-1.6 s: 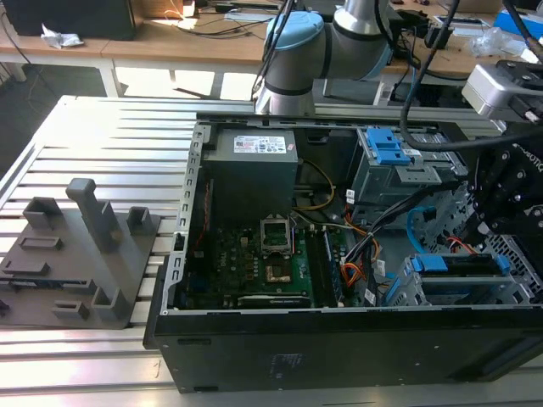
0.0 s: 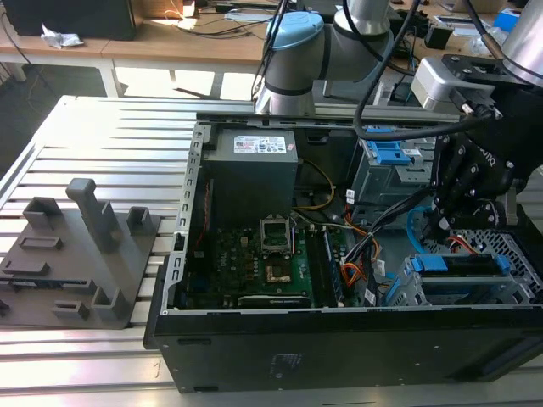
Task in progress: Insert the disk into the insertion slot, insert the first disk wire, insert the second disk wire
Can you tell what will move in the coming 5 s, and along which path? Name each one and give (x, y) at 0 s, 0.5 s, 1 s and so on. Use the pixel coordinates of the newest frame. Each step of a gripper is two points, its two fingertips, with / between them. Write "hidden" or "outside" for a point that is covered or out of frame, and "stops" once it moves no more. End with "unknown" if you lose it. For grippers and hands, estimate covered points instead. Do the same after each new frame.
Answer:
gripper: (430, 232)/(431, 232) (427, 226)/(427, 226) (426, 224)/(426, 224) (423, 217)/(429, 231) (424, 211)/(432, 229) (420, 203)/(428, 220) (416, 194)/(423, 211) (417, 197)/(426, 214) (420, 199)/(429, 216) (429, 200)/(438, 216) (423, 200)/(432, 216)

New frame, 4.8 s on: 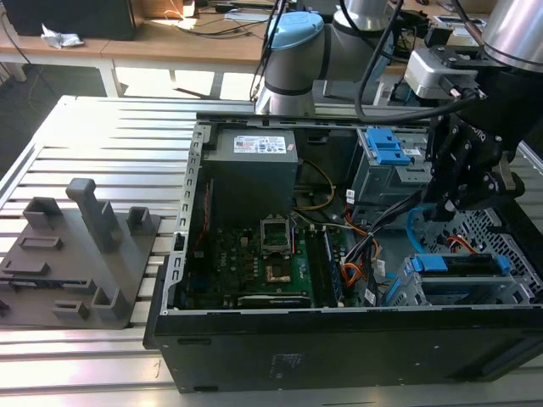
blue SATA cable: (412, 232) (413, 233) (413, 233) (413, 233) (413, 234) (415, 237) (416, 240) (417, 242) (421, 240) (428, 237) (429, 236)
gripper: (429, 200)/(438, 216) (420, 202)/(430, 218) (419, 202)/(430, 219) (422, 207)/(427, 214) (423, 209)/(425, 212) (432, 227)/(434, 231) (438, 243)/(441, 247) (434, 247)/(437, 251) (443, 249)/(446, 254) (452, 250)/(455, 254) (455, 249)/(458, 253)

